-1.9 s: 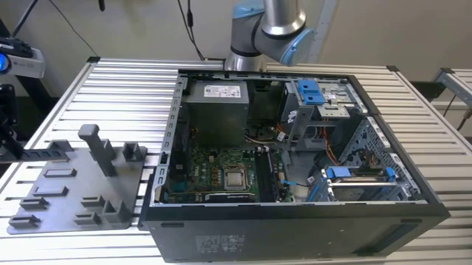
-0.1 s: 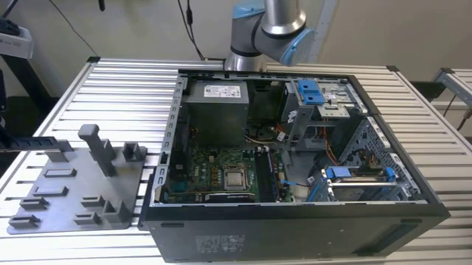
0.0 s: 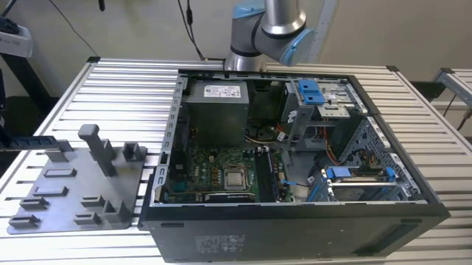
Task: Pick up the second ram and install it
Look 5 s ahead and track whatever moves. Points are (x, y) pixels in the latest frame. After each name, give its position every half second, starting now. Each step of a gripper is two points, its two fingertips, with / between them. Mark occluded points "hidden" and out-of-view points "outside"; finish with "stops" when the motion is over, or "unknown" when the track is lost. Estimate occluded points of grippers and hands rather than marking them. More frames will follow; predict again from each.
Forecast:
RAM stick with white label: (10, 143) (7, 140) (5, 137) (3, 135) (1, 133) (0, 130) (0, 127) (0, 121) (0, 115) stops

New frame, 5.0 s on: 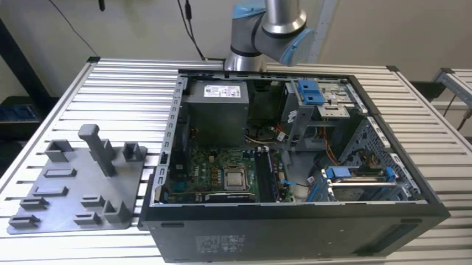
RAM stick with white label: (0, 113) (5, 114) (11, 114) (19, 114) (31, 114) (40, 115) (48, 115) (56, 115) (64, 115) (72, 115) (79, 115)
gripper: outside outside outside (7, 123)/(5, 126) (18, 123)/(17, 125) (28, 122)/(27, 125) (37, 122)/(36, 124) (45, 121)/(44, 124) (54, 121)/(53, 123) (62, 120)/(61, 123) (70, 120)/(69, 122)

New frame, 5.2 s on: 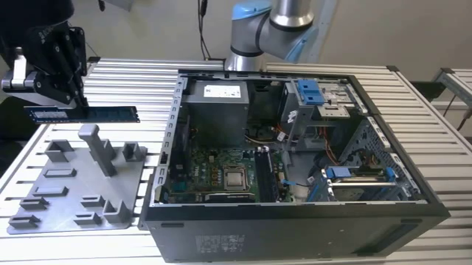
RAM stick with white label: (83, 115) (92, 115) (101, 115) (111, 115) (119, 115) (126, 115) (135, 115) (143, 115) (151, 115) (159, 115) (167, 115)
gripper: (74, 120)/(73, 122) (83, 119)/(83, 121) (92, 119)/(92, 121) (101, 118)/(101, 121) (111, 118)/(110, 120) (120, 117)/(119, 120) (128, 117)/(128, 119) (137, 116)/(136, 119) (145, 116)/(145, 118) (153, 115)/(153, 118) (161, 115)/(161, 117)

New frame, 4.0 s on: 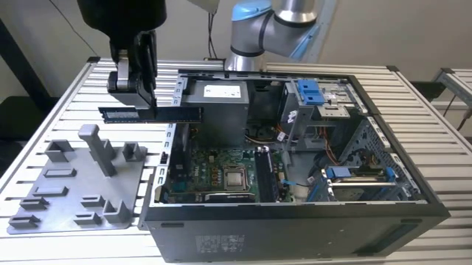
RAM stick with white label: (151, 115) (159, 115) (167, 115) (175, 115) (183, 115) (193, 115) (204, 115) (215, 115) (225, 115) (235, 115) (244, 115)
gripper: (145, 116)/(145, 118) (153, 115)/(153, 118) (161, 115)/(161, 117) (167, 115)/(167, 117) (177, 114)/(177, 116) (189, 113)/(189, 116) (201, 113)/(201, 115) (211, 112)/(212, 115) (222, 112)/(222, 114) (231, 111)/(232, 113) (241, 111)/(241, 113)

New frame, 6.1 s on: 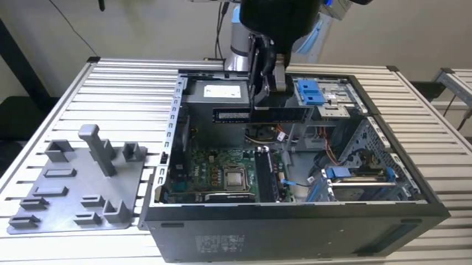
RAM stick with white label: (260, 115) (269, 116) (279, 116) (290, 116) (300, 116) (310, 116) (310, 116) (309, 115) (308, 113) (308, 111) (307, 109)
gripper: (261, 110)/(261, 112) (269, 109)/(269, 111) (279, 109)/(280, 111) (291, 108)/(292, 110) (303, 107)/(304, 109) (311, 107)/(312, 109) (312, 107)/(312, 109) (312, 107)/(312, 109) (310, 104)/(311, 106) (309, 101)/(310, 103) (308, 98)/(309, 100)

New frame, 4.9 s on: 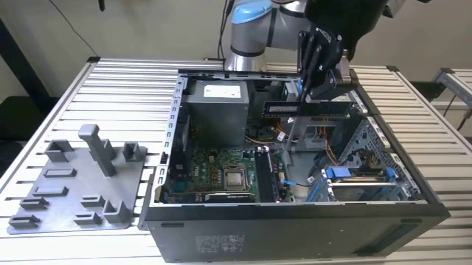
RAM stick with white label: (307, 109) (307, 108) (306, 107) (305, 105) (304, 106) (301, 104) (298, 101) (296, 97) stops
gripper: (309, 98)/(309, 100) (308, 98)/(309, 100) (307, 96)/(308, 98) (306, 94)/(307, 96) (304, 95)/(305, 97) (301, 93)/(301, 94) (299, 88)/(299, 90) (297, 84)/(298, 86) stops

